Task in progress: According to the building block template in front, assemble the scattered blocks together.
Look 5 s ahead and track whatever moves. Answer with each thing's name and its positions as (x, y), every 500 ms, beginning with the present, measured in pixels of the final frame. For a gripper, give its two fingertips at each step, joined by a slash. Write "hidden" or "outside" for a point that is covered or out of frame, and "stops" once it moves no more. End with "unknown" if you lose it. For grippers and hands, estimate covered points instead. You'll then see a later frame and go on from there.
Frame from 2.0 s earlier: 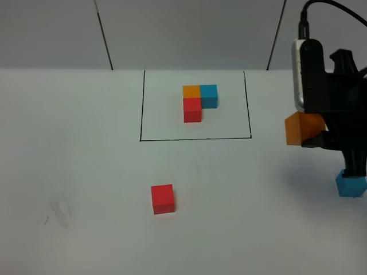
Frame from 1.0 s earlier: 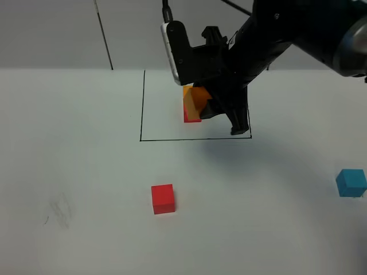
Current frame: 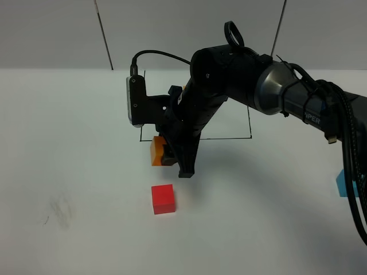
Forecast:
orange block: (162, 151) (153, 154) (155, 162) (154, 162) (159, 168) hidden (185, 171) (184, 170) hidden hidden (158, 162)
black robot gripper: (163, 161)/(163, 141) (154, 164)/(154, 144) (157, 172)/(157, 152) (155, 172)/(155, 152) (166, 176)/(154, 160) (180, 173)/(161, 163) (192, 173)/(171, 167) (195, 174)/(173, 168) (180, 144)/(157, 138) (172, 154)/(149, 149) (170, 163)/(148, 158)

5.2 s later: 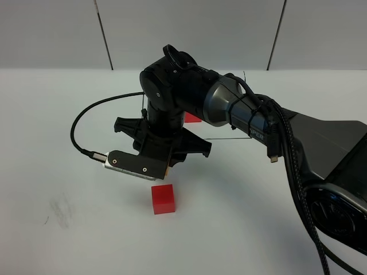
orange block: (158, 162) (161, 168) (164, 175) (166, 180) (168, 183) stops
black robot gripper: (170, 165)/(147, 160) (173, 171)/(150, 167) (176, 178)/(153, 174) (178, 183)/(155, 179) (179, 187)/(157, 182) (181, 189)/(159, 184) (181, 190)/(159, 184) (181, 190)/(159, 184) (182, 191)/(157, 184) (186, 194)/(150, 185) (185, 182)/(145, 174)

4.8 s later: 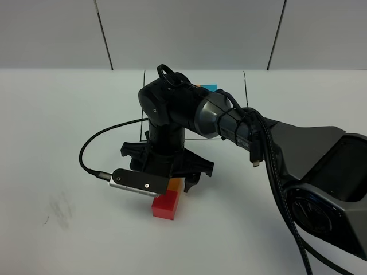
black robot gripper: (186, 191)/(147, 183) (184, 168)/(142, 160) (170, 161)/(156, 133) (157, 149)/(177, 123) (172, 126)/(205, 103) (206, 94)/(242, 73) (247, 87)/(286, 66) (295, 109)/(336, 92) (319, 149)/(359, 138) (325, 177)/(364, 170) (326, 184)/(364, 177)

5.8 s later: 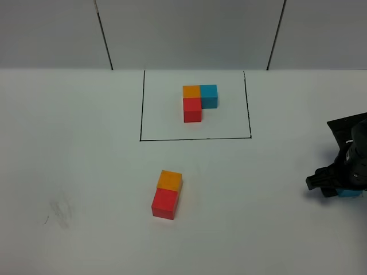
blue block: (351, 183) (346, 182) hidden (329, 121) (312, 131) (283, 144) (255, 127) (224, 146) (203, 160) (197, 166) (194, 172)
black robot gripper: (327, 196)/(365, 188) (332, 194)/(358, 187) (339, 177)/(360, 168) (341, 152)/(347, 133) (317, 152)/(316, 125) (279, 163)/(287, 137) (251, 145)/(259, 119) (221, 162)/(226, 138) (200, 174)/(205, 152) (194, 180)/(200, 158) (190, 185)/(197, 164)

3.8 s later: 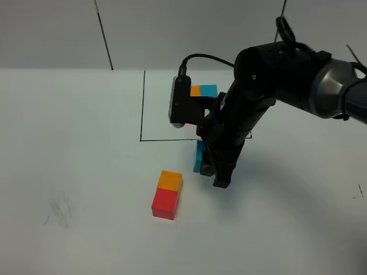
blue block: (205, 158) (200, 164) (194, 170) (194, 174) (193, 178) (191, 177) (189, 180) (188, 186) (186, 189) stops
black robot gripper: (203, 172)/(207, 150) (197, 178)/(202, 156) (190, 184)/(197, 162) (189, 187)/(197, 166) (188, 191)/(196, 170) (186, 190)/(194, 169) (184, 193)/(192, 172) (183, 198)/(191, 178) (182, 201)/(190, 181) stops

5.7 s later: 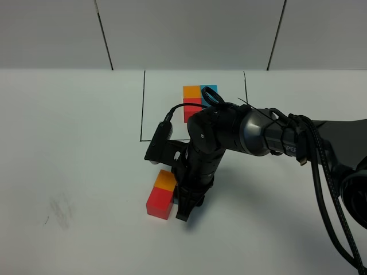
black robot gripper: (181, 204)/(189, 184) (181, 204)/(189, 184) (178, 210)/(193, 178) (185, 203)/(200, 169) (195, 193)/(209, 160) (221, 162)/(238, 128) (252, 133)/(277, 102) (272, 117)/(300, 88) outside outside outside

